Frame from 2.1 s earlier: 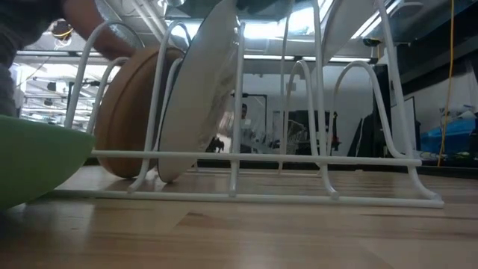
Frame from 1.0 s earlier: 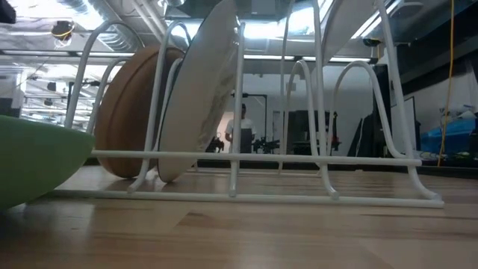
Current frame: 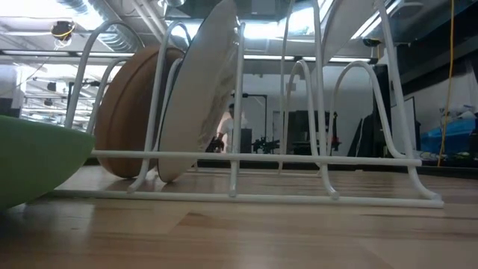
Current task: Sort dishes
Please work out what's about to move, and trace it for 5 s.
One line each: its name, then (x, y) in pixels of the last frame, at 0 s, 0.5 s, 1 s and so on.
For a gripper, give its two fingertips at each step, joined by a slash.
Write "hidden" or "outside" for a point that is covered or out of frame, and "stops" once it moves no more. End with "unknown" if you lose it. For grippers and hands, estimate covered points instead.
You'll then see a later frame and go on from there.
green bowl: (30, 158) (30, 158) (30, 158) (30, 158) (30, 158) (32, 158) (33, 158) (35, 158) (36, 158) (44, 160) (51, 161)
right gripper: outside outside outside outside outside outside (11, 60)/(30, 78) (29, 117)/(6, 90) (40, 140)/(0, 105) (52, 144)/(4, 110) (62, 144)/(7, 113)

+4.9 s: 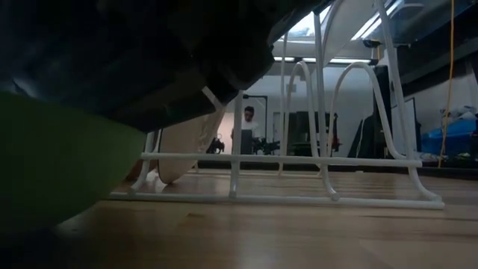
green bowl: (51, 161) (50, 161) (49, 161) (50, 161) (52, 160) (55, 160) (55, 160) (23, 150) (18, 151) (22, 154) (33, 158)
right gripper: (63, 146)/(7, 112) (56, 137)/(5, 115) (49, 128)/(2, 118) (59, 112)/(17, 107) (94, 82)/(60, 76) (128, 53)/(103, 45) (131, 126)/(113, 141) (71, 137)/(52, 152) outside outside outside

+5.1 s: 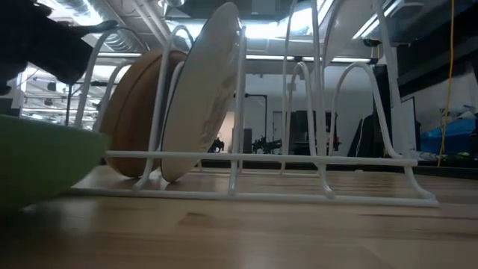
green bowl: (37, 158) (42, 157) (12, 146) (24, 153) (37, 156) stops
white wire dish rack: (249, 128) (250, 126) (250, 126) (254, 128) (258, 129) stops
brown plate: (143, 113) (146, 111) (146, 111) (151, 114) (155, 114) stops
large dark-rimmed white plate: (201, 92) (202, 90) (202, 90) (207, 92) (211, 93) stops
right gripper: outside (15, 75)/(0, 78) (7, 123)/(0, 108) (7, 80)/(0, 69) (9, 60)/(0, 49) (12, 60)/(0, 49) (15, 58)/(0, 46) (15, 49)/(0, 37) outside outside outside

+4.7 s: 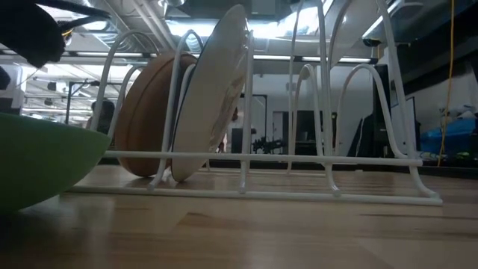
green bowl: (37, 159) (37, 159) (37, 159) (37, 159) (38, 159) (42, 159) (48, 160) (51, 160) hidden hidden hidden
white wire dish rack: (258, 129) (258, 129) (258, 129) (258, 129) (258, 129) (260, 129) (266, 129) stops
brown plate: (155, 114) (155, 114) (155, 114) (155, 114) (155, 114) (159, 115) (166, 116) (170, 117) hidden hidden hidden
large dark-rimmed white plate: (211, 93) (211, 93) (211, 93) (211, 93) (211, 93) (212, 93) (217, 95) (220, 96) (221, 96) (222, 96) hidden
right gripper: outside outside outside (11, 26)/(0, 15) outside outside outside (37, 168)/(0, 202) (61, 201)/(6, 250) (72, 212)/(17, 264) (75, 213)/(25, 265)

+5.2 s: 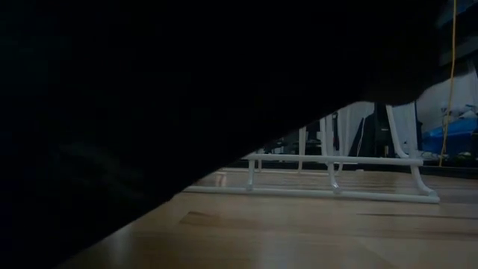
green bowl: hidden hidden (56, 157) (56, 156) (57, 161) (66, 146) (69, 124) (68, 103) (68, 92) (70, 121) (72, 151)
white wire dish rack: (267, 129) (263, 129) (258, 129) (255, 129) (255, 129) (255, 129) (255, 129) (255, 129) (258, 129) (269, 130) (279, 131)
brown plate: hidden (170, 117) hidden hidden hidden (170, 118) (170, 118) (170, 118) (171, 118) (180, 118) (188, 118)
large dark-rimmed white plate: hidden (217, 96) (214, 97) (213, 97) (213, 97) (213, 97) (213, 97) (213, 97) (215, 97) (224, 98) (234, 99)
left gripper: outside outside (26, 131)/(49, 140) (26, 131)/(49, 140) (28, 132)/(49, 141) (34, 122)/(48, 131) (38, 96)/(47, 105) (44, 74)/(52, 83) (50, 53)/(57, 63) (56, 41)/(65, 50) (63, 28)/(72, 37)
right gripper: (75, 213)/(26, 265) (67, 194)/(0, 243) (91, 176)/(85, 216) (101, 168)/(119, 207) (112, 163)/(133, 202) (157, 118)/(196, 139) (170, 84)/(194, 92) (201, 88)/(226, 107) (227, 91)/(254, 119) (238, 95)/(267, 122) (249, 99)/(281, 124)

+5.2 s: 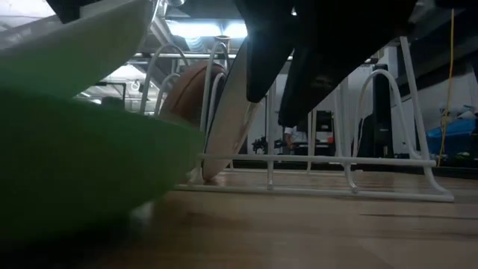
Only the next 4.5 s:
green bowl: (73, 163) (63, 160) stops
small white plate: (60, 56) (67, 41) (11, 7) hidden hidden (269, 4) (279, 13) (285, 32) (287, 59) (289, 86)
brown plate: (191, 118) (191, 118) (191, 118) (191, 118) (191, 118) (191, 118) (191, 118) (187, 118) (180, 117) (173, 116)
left gripper: (66, 22)/(75, 31) (81, 9)/(90, 16) outside outside outside outside outside outside outside (275, 52)/(261, 60)
right gripper: (254, 101)/(287, 126) (248, 82)/(274, 104) outside outside outside outside outside outside outside outside

